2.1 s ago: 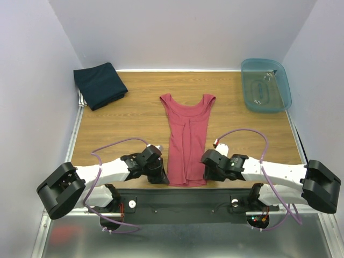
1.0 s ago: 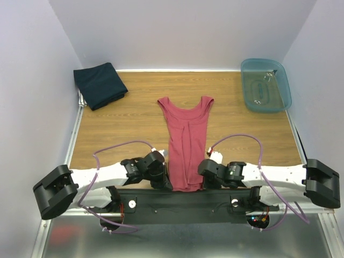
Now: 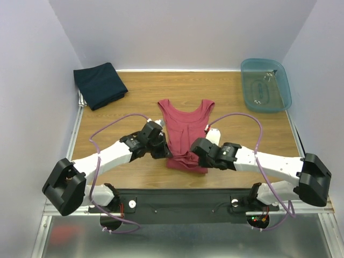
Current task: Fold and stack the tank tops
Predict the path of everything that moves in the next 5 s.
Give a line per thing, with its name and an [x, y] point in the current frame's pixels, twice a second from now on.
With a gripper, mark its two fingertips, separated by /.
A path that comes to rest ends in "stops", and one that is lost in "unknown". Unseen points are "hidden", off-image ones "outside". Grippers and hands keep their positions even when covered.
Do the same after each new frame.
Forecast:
red tank top: [186, 137] [186, 131] [185, 127] stops
robot's left gripper: [171, 155]/[171, 155] [170, 132]/[170, 132] [168, 124]/[171, 123] [167, 117]/[173, 115] [168, 135]/[174, 133] [169, 122]/[175, 120] [167, 118]/[173, 116] [170, 116]/[170, 116] [169, 117]/[171, 117] [168, 118]/[173, 117] [171, 117]/[172, 117]
robot's right gripper: [202, 161]/[202, 161] [199, 139]/[199, 139] [197, 126]/[202, 127] [196, 123]/[209, 124] [196, 130]/[209, 132] [194, 132]/[205, 134] [199, 133]/[201, 133] [198, 127]/[198, 127] [192, 131]/[193, 130] [192, 132]/[200, 132] [195, 129]/[202, 129]

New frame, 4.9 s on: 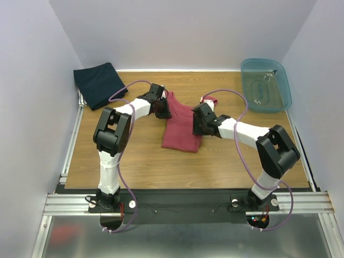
red tank top: [184, 124] [184, 124] [183, 125] [182, 132] [183, 141] [183, 139] [182, 136] [183, 125] [185, 119] stops
robot's left gripper: [171, 117]/[172, 117] [173, 117]/[173, 117] [167, 127]/[167, 127] [157, 160]/[157, 160] [151, 173]/[155, 172] [164, 141]/[166, 140] [176, 119]/[178, 118] [178, 101]/[183, 99] [170, 111]/[172, 110] [154, 130]/[159, 129] [158, 132]/[163, 131]
robot's right gripper: [195, 130]/[204, 130] [196, 127]/[196, 127] [194, 127]/[194, 127] [185, 170]/[185, 170] [188, 181]/[197, 177] [197, 136]/[205, 137] [197, 114]/[202, 115] [191, 97]/[205, 99] [199, 114]/[211, 116] [179, 141]/[185, 139] [184, 146]/[190, 143]

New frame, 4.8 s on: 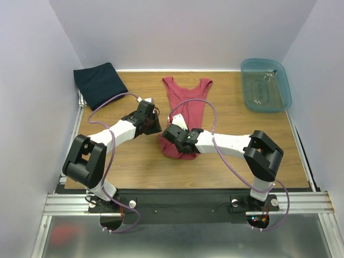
red tank top: [185, 119] [185, 119] [185, 119] [185, 119] [186, 120] [190, 121] [193, 121] [194, 120] [194, 120] [194, 120] [191, 111]
robot's left gripper: [156, 131]/[162, 130] [159, 133]/[164, 132] [160, 133]/[165, 132] [160, 133]/[165, 132] [159, 134]/[166, 134] [161, 134]/[167, 135] [166, 137]/[172, 138] [171, 138]/[177, 139] [169, 139]/[176, 140] [172, 140]/[177, 141] [170, 138]/[170, 138]
robot's right gripper: [183, 145]/[189, 143] [186, 147]/[192, 144] [187, 150]/[191, 149] [192, 140]/[192, 140] [213, 138]/[213, 138] [226, 137]/[226, 137] [232, 135]/[232, 135] [231, 134]/[231, 134] [230, 133]/[230, 133] [229, 133]/[229, 133] [229, 126]/[229, 126]

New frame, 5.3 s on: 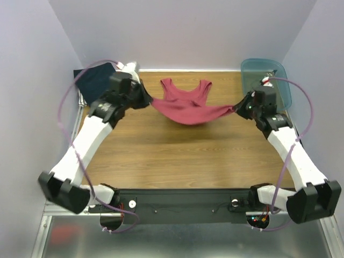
red tank top: [189, 104] [191, 101] [190, 94] [183, 80] [188, 104] [191, 122] stops
robot's left gripper: [152, 100]/[152, 100] [126, 61]/[126, 61] [145, 39]/[145, 39] [138, 31]/[138, 31] [159, 123]/[159, 123] [159, 149]/[159, 149] [151, 155]/[158, 151] [153, 117]/[159, 114] [155, 110]/[160, 108] [156, 110]/[156, 110] [155, 110]/[155, 110]
robot's right gripper: [234, 107]/[234, 107] [267, 55]/[267, 55] [237, 45]/[237, 45] [230, 31]/[230, 31] [223, 130]/[223, 130] [226, 156]/[226, 156] [232, 149]/[240, 156] [196, 138]/[205, 140] [159, 144]/[168, 143] [149, 153]/[156, 151] [150, 157]/[154, 155]

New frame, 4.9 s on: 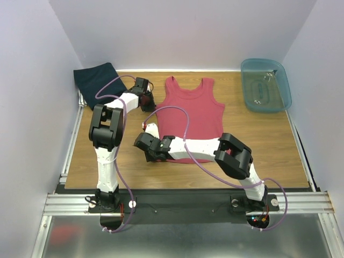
red tank top: [191, 123] [190, 123] [182, 125] [184, 125] [188, 124] [189, 124] [190, 125] [190, 125] [190, 125] [190, 125] [187, 124]
robot's left gripper: [155, 110]/[155, 110] [153, 109]/[153, 109] [146, 109]/[146, 109] [150, 105]/[150, 105] [166, 105]/[166, 105] [172, 107]/[172, 107] [176, 110]/[176, 110] [175, 108]/[181, 107] [177, 96]/[184, 94] [172, 144]/[176, 143] [164, 143]/[168, 141]
robot's right gripper: [149, 156]/[155, 154] [152, 159]/[152, 159] [148, 160]/[148, 160] [157, 150]/[157, 150] [174, 157]/[174, 157] [180, 160]/[180, 160] [182, 161]/[182, 161] [179, 161]/[189, 161] [208, 118]/[219, 123] [213, 114]/[221, 118] [216, 122]/[225, 126]

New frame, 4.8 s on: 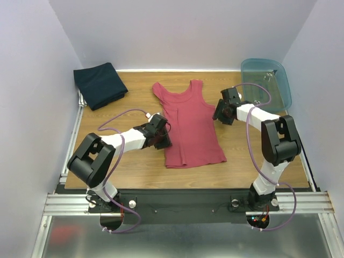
red tank top: [190, 125] [182, 122] [181, 122] [181, 122] [181, 123] [181, 123] [181, 123] [182, 124] [189, 131] [192, 135] [189, 131]
robot's left gripper: [167, 146]/[172, 144] [155, 133]/[159, 131] [155, 136]/[159, 135] [161, 133]/[168, 132] [193, 150]/[201, 152] [202, 161]/[211, 164] [202, 161]/[208, 164] [204, 167]/[204, 167] [207, 181]/[207, 181] [202, 177]/[202, 177] [194, 172]/[194, 172]
robot's right gripper: [215, 119]/[223, 122] [218, 119]/[227, 123] [213, 111]/[221, 115] [211, 109]/[217, 112] [210, 111]/[214, 112] [211, 111]/[211, 111] [211, 111]/[211, 111] [213, 113]/[213, 113] [224, 121]/[224, 121] [223, 117]/[223, 117] [209, 108]/[209, 108]

